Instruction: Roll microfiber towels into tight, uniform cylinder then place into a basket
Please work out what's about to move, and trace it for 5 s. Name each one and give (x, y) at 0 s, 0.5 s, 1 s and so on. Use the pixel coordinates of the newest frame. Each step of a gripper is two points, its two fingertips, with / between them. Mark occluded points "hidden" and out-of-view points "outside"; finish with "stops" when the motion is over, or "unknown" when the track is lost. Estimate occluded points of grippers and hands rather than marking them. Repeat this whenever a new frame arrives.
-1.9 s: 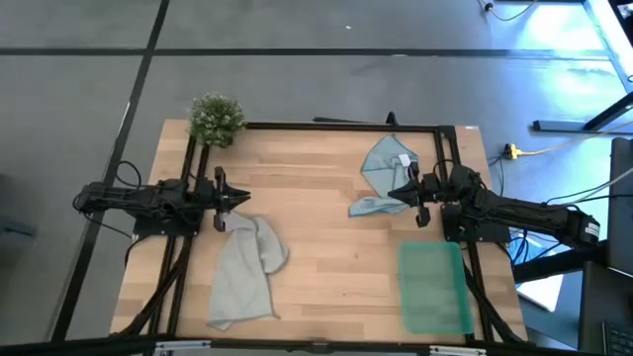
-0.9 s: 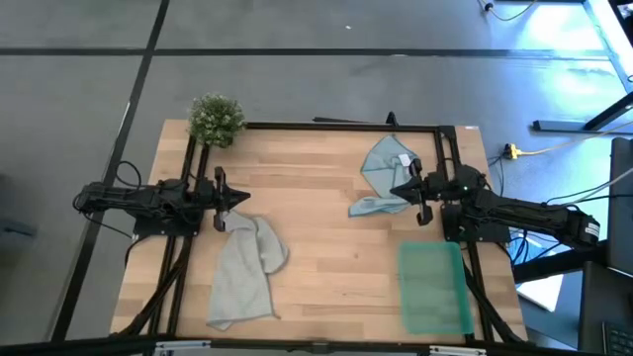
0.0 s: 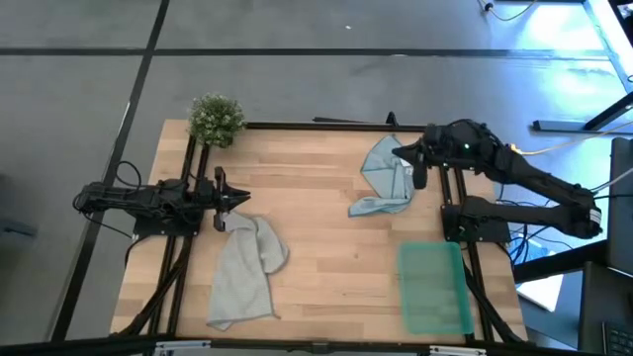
robot's left gripper: (251, 194)/(251, 197) (251, 194)/(251, 195) (248, 186)/(248, 186) (235, 167)/(236, 169) (257, 163)/(258, 166) (270, 167)/(270, 169) stops
robot's right gripper: (392, 152)/(392, 152) (387, 156)/(387, 156) (385, 159)/(385, 158) (385, 160)/(385, 159) (384, 159)/(385, 159) (380, 159)/(384, 157) (377, 172)/(381, 170) (388, 151)/(393, 150) (394, 166)/(399, 163) stops

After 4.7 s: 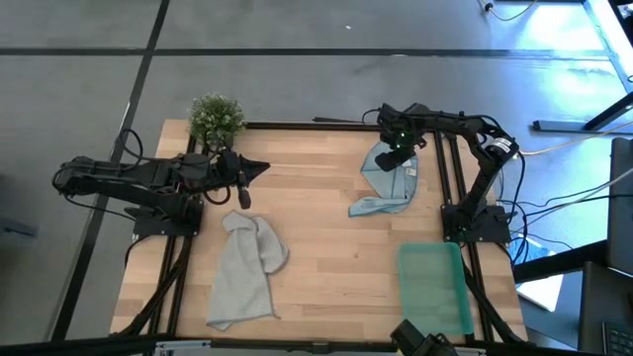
light blue microfiber towel: (387, 178) (385, 177) (384, 176) (373, 176) (359, 178) (349, 179) stops
robot's left gripper: (270, 165)/(270, 165) (270, 165)/(270, 165) (269, 164)/(270, 166) (269, 164)/(270, 166) (269, 164)/(270, 167) (269, 166)/(270, 169) (270, 164)/(271, 166) (267, 153)/(268, 156) (282, 163)/(283, 165) (285, 167)/(286, 169) (293, 172)/(297, 175)
robot's right gripper: (395, 168)/(400, 165) (397, 167)/(398, 167) (385, 159)/(385, 159) (340, 154)/(340, 154) (321, 168)/(321, 168) (318, 171)/(319, 167) (324, 181)/(324, 175) (328, 173)/(327, 166) (340, 192)/(340, 184) (354, 183)/(354, 175) (357, 181)/(357, 173)

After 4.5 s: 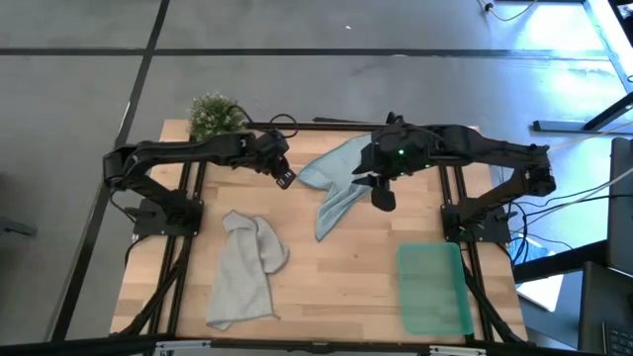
light blue microfiber towel: (346, 178) (346, 178) (346, 178) (346, 178) (346, 178) (342, 180) (330, 188) (322, 194) stops
robot's left gripper: (285, 167)/(286, 169) (293, 172)/(297, 175) (297, 170)/(301, 173) (299, 173)/(303, 175) (301, 179)/(304, 181) (299, 180)/(299, 180) (277, 187)/(277, 187) (273, 202)/(273, 202) stops
robot's right gripper: (354, 183)/(354, 175) (357, 181)/(357, 173) (357, 181)/(357, 173) (357, 181)/(357, 172) (357, 180)/(357, 171) (357, 182)/(357, 174) (351, 208)/(351, 200) (355, 250)/(351, 243) (348, 263)/(345, 256) (345, 265)/(342, 259) (342, 256)/(340, 249)

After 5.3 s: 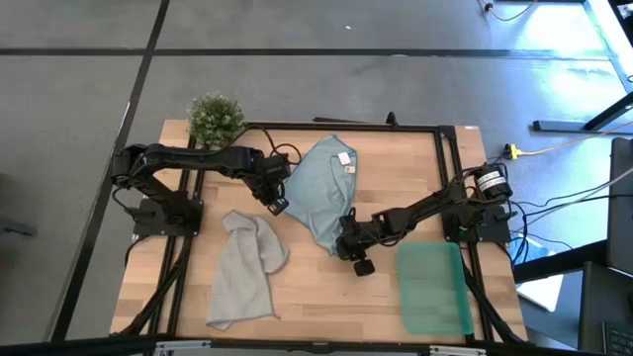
light blue microfiber towel: (322, 194) (322, 194) (321, 186) (319, 177) (318, 169) (323, 163) (328, 156) (333, 149) (332, 179) (331, 195) (329, 194)
robot's left gripper: (273, 202)/(273, 202) (273, 202)/(273, 202) (270, 193)/(270, 193) (268, 170)/(268, 170) (269, 137)/(269, 137) (263, 109)/(263, 109) (274, 91)/(274, 91) (281, 136)/(281, 136) (280, 189)/(280, 189) (280, 216)/(280, 216) (275, 204)/(275, 204)
robot's right gripper: (343, 254)/(341, 248) (342, 249)/(342, 249) (346, 237)/(346, 237) (362, 189)/(362, 189) (380, 142)/(380, 142) (382, 127)/(382, 127) (384, 100)/(384, 100) (390, 143)/(390, 143) (381, 192)/(381, 192) (379, 220)/(379, 220) (380, 202)/(380, 202)

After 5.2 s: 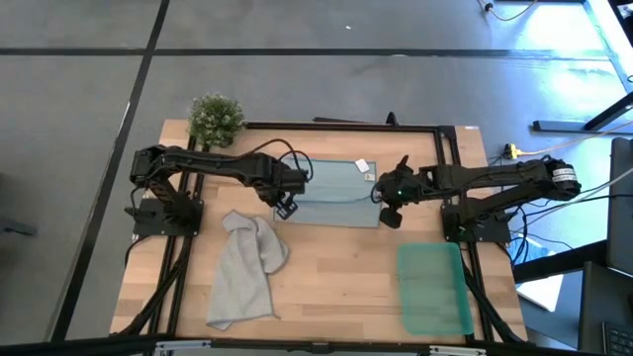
robot's left gripper: (273, 197)/(273, 197) (276, 185)/(276, 185) (278, 174)/(278, 174) (282, 168)/(282, 168) (280, 164)/(281, 165) (280, 160)/(284, 163) (292, 180)/(295, 184) (293, 180)/(296, 184) (294, 180)/(296, 184) (301, 180)/(302, 185) (285, 172)/(288, 175)
robot's right gripper: (379, 197)/(379, 197) (378, 180)/(378, 180) (377, 172)/(377, 172) (380, 166)/(380, 166) (378, 166)/(378, 165) (374, 166)/(377, 159) (361, 189)/(361, 181) (361, 186)/(363, 179) (362, 162)/(365, 155) (363, 152)/(367, 145) (355, 173)/(356, 167)

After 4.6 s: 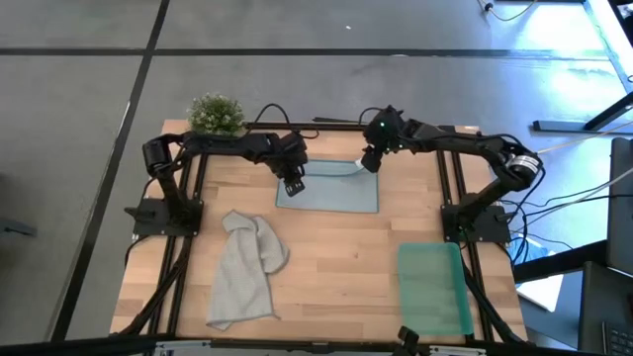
robot's left gripper: (296, 179)/(298, 183) (281, 173)/(285, 175) (280, 171)/(284, 173) (279, 172)/(283, 174) (288, 167)/(292, 169) (285, 154)/(289, 156) (282, 151)/(286, 152) (283, 145)/(287, 147) (291, 161)/(294, 165) (287, 174)/(290, 177) (292, 192)/(294, 196)
robot's right gripper: (363, 150)/(367, 143) (356, 179)/(356, 173) (354, 197)/(354, 191) (355, 202)/(355, 196) (354, 201)/(355, 196) (353, 200)/(353, 194) (350, 181)/(352, 174) (352, 188)/(354, 182) (355, 194)/(356, 187) (355, 190)/(357, 183) (352, 176)/(355, 169)

